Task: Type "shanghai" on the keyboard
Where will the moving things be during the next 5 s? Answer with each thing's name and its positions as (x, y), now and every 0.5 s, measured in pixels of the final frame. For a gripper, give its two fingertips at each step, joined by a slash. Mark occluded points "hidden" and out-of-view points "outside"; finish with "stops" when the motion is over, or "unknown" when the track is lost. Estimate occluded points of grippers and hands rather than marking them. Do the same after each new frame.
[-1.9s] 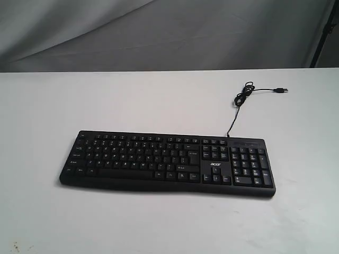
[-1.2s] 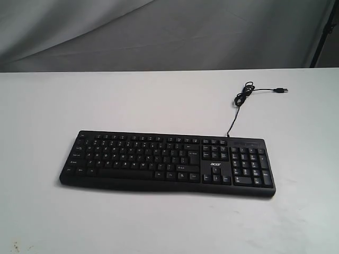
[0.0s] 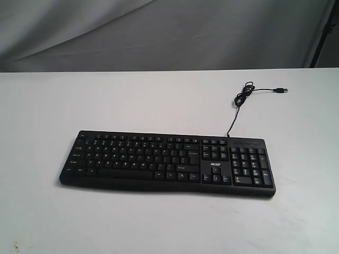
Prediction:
robot's right gripper: outside (141, 152)/(141, 152) (83, 155)/(83, 155) (82, 144)/(82, 144) (89, 140)/(89, 140) (92, 150)/(92, 150) (93, 148)/(93, 148) (94, 150)/(94, 150) (96, 154)/(96, 154) (95, 152)/(95, 152) (128, 148)/(128, 148)

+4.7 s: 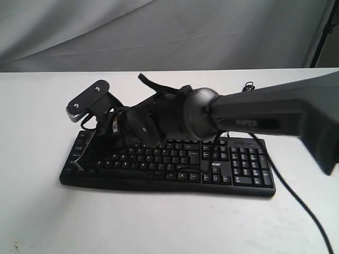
robot's right gripper: (97, 140)/(97, 140) (128, 149)/(128, 149) (129, 152)/(129, 152) (129, 155)/(129, 155) (130, 156)/(130, 156) (130, 156)/(130, 156) (86, 137)/(86, 137) (83, 151)/(83, 151) (83, 153)/(83, 153) (84, 154)/(84, 154) (82, 144)/(82, 144)

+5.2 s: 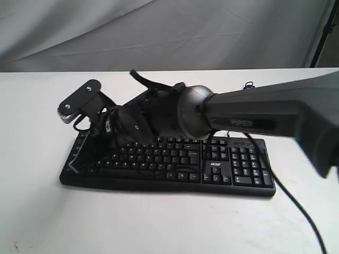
robot's right gripper: (93, 141)/(93, 141) (124, 154)/(124, 154) (131, 159)/(131, 159) (132, 160)/(132, 160) (132, 162)/(132, 162) (128, 148)/(128, 148) (118, 151)/(118, 151) (119, 158)/(119, 158) (121, 155)/(121, 155) (121, 155)/(121, 155) (128, 154)/(128, 154)

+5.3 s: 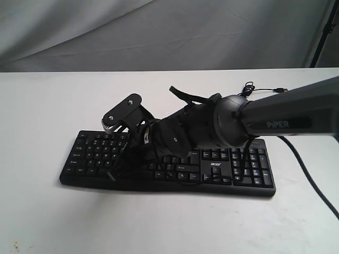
robot's right gripper: (128, 152)/(128, 152) (129, 157)/(129, 157) (130, 157)/(130, 157) (82, 141)/(82, 141) (84, 150)/(84, 150) (86, 154)/(86, 154) (86, 151)/(86, 151) (134, 139)/(134, 139) (145, 149)/(145, 149) stops

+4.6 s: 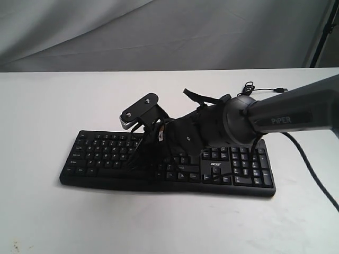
robot's right gripper: (143, 148)/(143, 148) (144, 149)/(144, 149) (144, 150)/(144, 150) (153, 123)/(153, 123) (190, 151)/(190, 151) (194, 147)/(194, 147) (304, 136)/(304, 136) outside outside outside outside

